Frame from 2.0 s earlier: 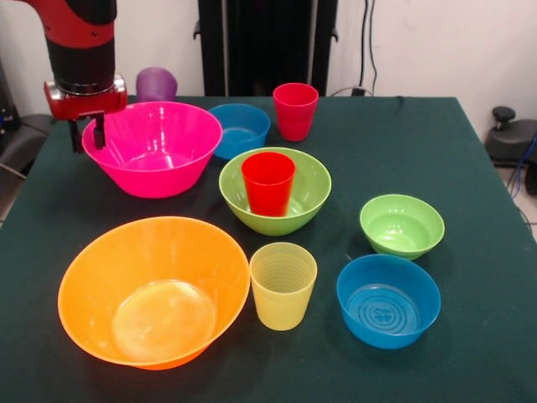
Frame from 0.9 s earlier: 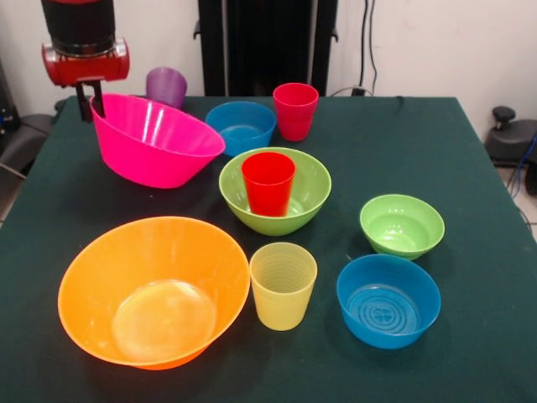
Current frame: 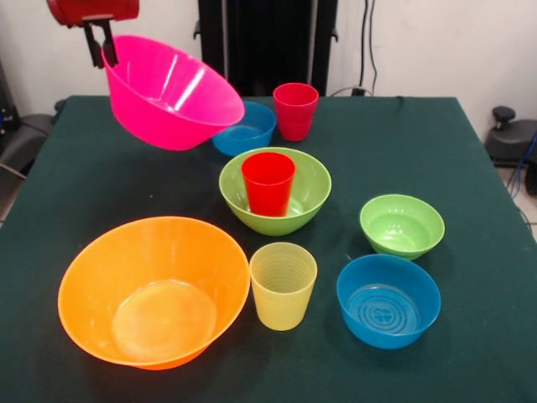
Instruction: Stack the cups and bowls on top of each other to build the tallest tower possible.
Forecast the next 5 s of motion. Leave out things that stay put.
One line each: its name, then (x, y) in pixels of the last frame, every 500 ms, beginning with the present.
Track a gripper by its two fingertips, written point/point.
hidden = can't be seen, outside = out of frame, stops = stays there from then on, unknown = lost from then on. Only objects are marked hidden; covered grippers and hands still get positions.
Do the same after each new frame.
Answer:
pink bowl: (169, 95) (199, 77) (247, 81) (274, 108) (283, 117) (290, 118) (290, 116) (290, 106) (289, 92) (289, 94) (295, 115)
purple cup: (183, 95) (193, 96) (200, 97) (192, 97) (189, 97) (193, 97) stops
gripper: (109, 72)/(109, 72) (130, 49)/(130, 49) (180, 53)/(180, 53) (217, 74)/(217, 74) (230, 98)/(230, 98) (239, 106)/(239, 106) (238, 112)/(238, 112) (233, 89)/(233, 89) (229, 61)/(229, 61) (225, 61)/(225, 61) (230, 83)/(230, 83)

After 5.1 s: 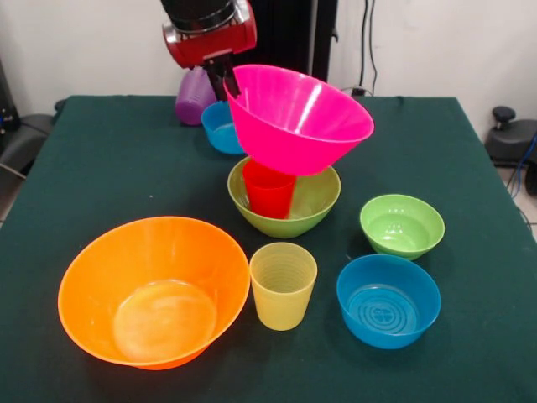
pink bowl: (296, 120) (307, 130) (299, 123) (297, 125) (298, 128) (292, 131) (290, 133) (293, 130) (296, 126) (293, 127) (290, 128)
bright red cup: (270, 188) (276, 186) (275, 186) (271, 187) (274, 189) (274, 191) (277, 191) (286, 189) (285, 186) stops
gripper: (234, 96)/(234, 96) (245, 117)/(245, 117) (239, 127)/(239, 127) (237, 127)/(237, 127) (237, 120)/(237, 120) (228, 116)/(228, 116) (224, 116)/(224, 116) (228, 122)/(228, 122) (236, 127)/(236, 127) (235, 128)/(235, 128) (231, 130)/(231, 130)

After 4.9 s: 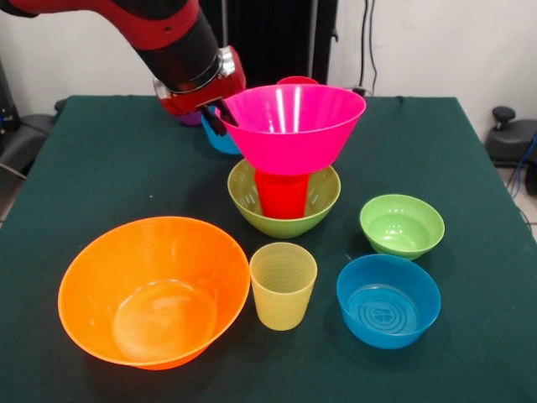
pink bowl: (291, 128) (284, 128) (277, 124) (296, 97) (289, 101) (281, 112) (279, 114) (268, 112) (233, 126) (193, 131) (189, 126)
bright red cup: (282, 186) (281, 186) (284, 185) (289, 195) (289, 195) (289, 195) (289, 196) (282, 200) (293, 193) (291, 183) (310, 199)
large green bowl: (284, 193) (284, 193) (284, 193) (283, 194) (284, 195) (284, 195) (284, 195) (280, 198) (278, 196) (288, 190) (314, 199)
gripper: (232, 130)/(232, 130) (226, 133)/(226, 133) (234, 127)/(219, 133) (230, 119)/(229, 119) (223, 114)/(223, 114) (219, 112)/(219, 112) (217, 118)/(217, 118) (208, 148)/(208, 148) (206, 188)/(206, 188) (216, 181)/(216, 181) (212, 175)/(212, 175)

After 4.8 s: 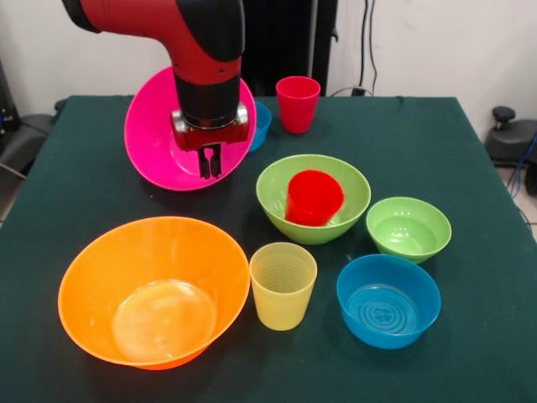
gripper: (216, 175)/(216, 175) (210, 172)/(210, 172) (201, 148)/(201, 148) (192, 138)/(192, 138) (188, 141)/(188, 141) (192, 136)/(192, 136) (208, 121)/(208, 121) (216, 121)/(216, 121) (208, 130)/(208, 130) (211, 139)/(205, 141) (225, 141)/(201, 149)

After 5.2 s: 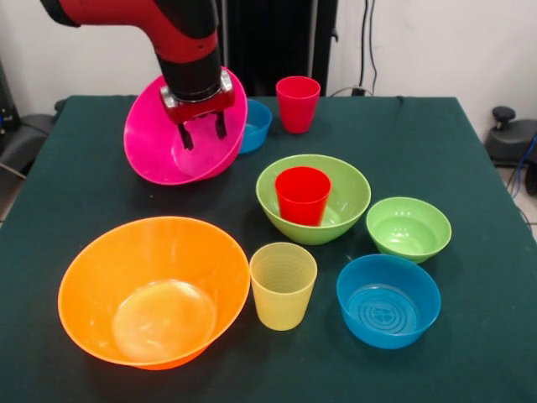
pink bowl: (185, 124) (186, 124) (186, 124) (187, 125) (199, 131) (206, 135) (198, 131) (198, 130) (197, 130) (176, 130) (184, 121)
blue bowl: (237, 126) (237, 126) (237, 126) (237, 126) (237, 126) hidden (248, 104) stops
gripper: (224, 141)/(200, 149) (212, 96)/(186, 104) (218, 69)/(191, 77) (252, 81)/(226, 90) (283, 101)/(259, 110) (273, 105)/(250, 114) (263, 103)/(245, 109) (258, 104)/(255, 106) (258, 103)/(254, 104) (240, 97)/(239, 98) (225, 75)/(225, 75)

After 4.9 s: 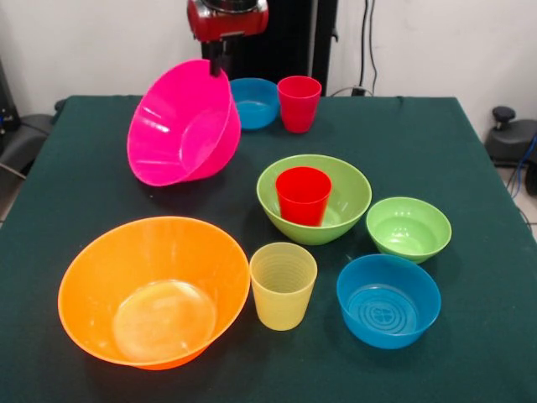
pink bowl: (185, 125) (176, 83) (169, 63) (190, 73) (223, 95) (248, 117) (253, 128) (255, 133) (270, 119) (298, 118) (310, 131)
gripper: (226, 83)/(226, 83) (223, 41)/(223, 41) (216, 8)/(216, 8) (233, 8)/(233, 8) (275, 29)/(275, 29) (305, 56)/(305, 56) (315, 77)/(315, 77) (313, 86)/(313, 86) (324, 71)/(324, 71) (355, 61)/(355, 61) (376, 80)/(376, 80)

